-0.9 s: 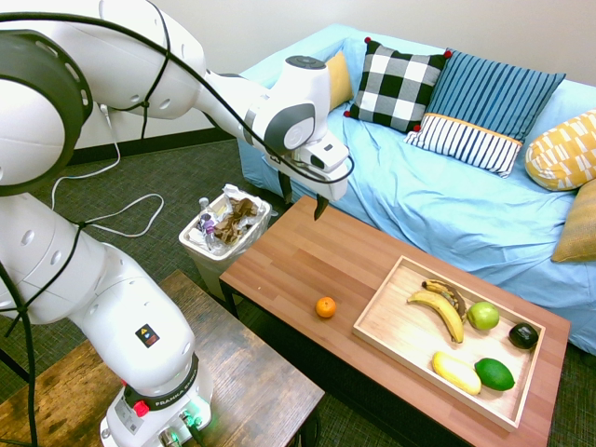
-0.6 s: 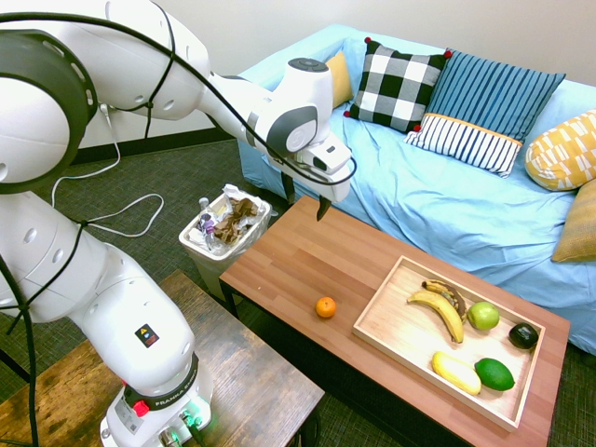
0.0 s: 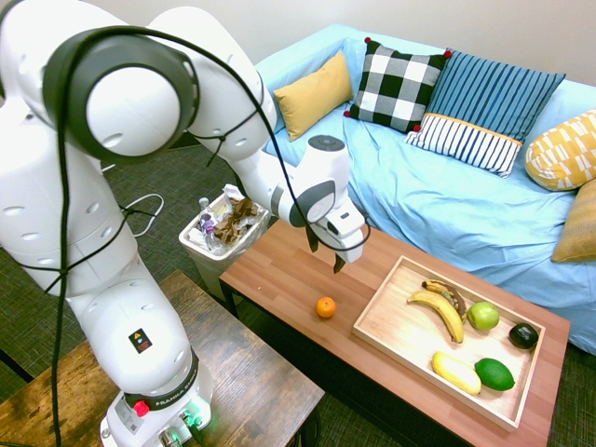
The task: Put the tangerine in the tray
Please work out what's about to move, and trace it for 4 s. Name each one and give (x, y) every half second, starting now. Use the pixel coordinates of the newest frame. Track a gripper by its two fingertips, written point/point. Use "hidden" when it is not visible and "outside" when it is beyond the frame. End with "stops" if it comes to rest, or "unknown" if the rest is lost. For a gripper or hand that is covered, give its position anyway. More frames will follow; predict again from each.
orange tangerine: (325, 307) (325, 307) (325, 307) (325, 307) (342, 302) (366, 293) (390, 296) (405, 320) (408, 327)
gripper: (338, 271)/(318, 252) (337, 300)/(322, 279) (333, 312)/(319, 291) (332, 320)/(318, 298) (330, 314)/(319, 298) (356, 289)/(349, 279) (399, 306)/(392, 295) (411, 328)/(405, 317) (412, 332)/(407, 321)

